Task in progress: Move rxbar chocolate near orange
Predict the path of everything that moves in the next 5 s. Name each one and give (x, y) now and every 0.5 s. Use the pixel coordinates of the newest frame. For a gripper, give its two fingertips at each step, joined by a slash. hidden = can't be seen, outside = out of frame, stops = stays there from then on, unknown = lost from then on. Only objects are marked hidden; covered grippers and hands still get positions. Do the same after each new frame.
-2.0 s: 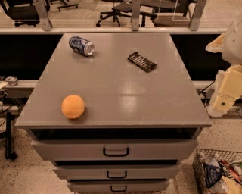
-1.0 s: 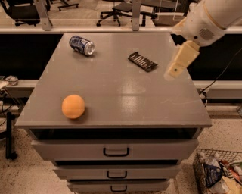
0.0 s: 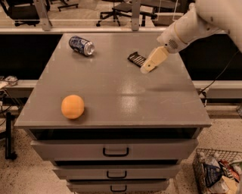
cream robot gripper: (143, 71)/(158, 39) (139, 74)/(153, 45) (136, 74)/(150, 51) (136, 68)/(142, 56) (136, 60)/(138, 54) (134, 53)/(134, 50) (133, 53)/(132, 49) (133, 54)/(133, 50) (131, 57)/(140, 44) (129, 61)/(149, 38) (129, 66)/(149, 44)

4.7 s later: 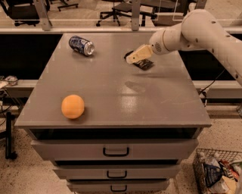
black rxbar chocolate bar: (138, 61) (138, 61) (138, 61) (138, 61) (137, 61) (135, 61) (133, 59) (132, 50) (127, 55) (121, 62) (114, 65)
cream robot gripper: (128, 61)/(150, 39) (129, 66)/(149, 45) (129, 69)/(149, 49) (129, 68)/(144, 51) (130, 66)/(139, 54) (129, 65)/(134, 56) (127, 63)/(132, 54) (128, 54)/(131, 45) (124, 59)/(127, 48) (117, 66)/(121, 54) (111, 69)/(114, 58)

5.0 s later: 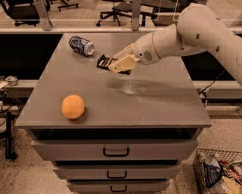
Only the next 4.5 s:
black rxbar chocolate bar: (114, 65) (114, 74) (113, 82) (110, 89) (106, 95) (103, 100) stops
cream robot gripper: (111, 69)/(114, 58) (111, 79)/(113, 66) (110, 87)/(112, 74) (106, 94)/(108, 80) (102, 100)/(103, 87) (99, 104)/(100, 91) (98, 105)/(99, 91) (105, 107)/(110, 76) (121, 95)/(125, 58) (132, 86)/(135, 47)

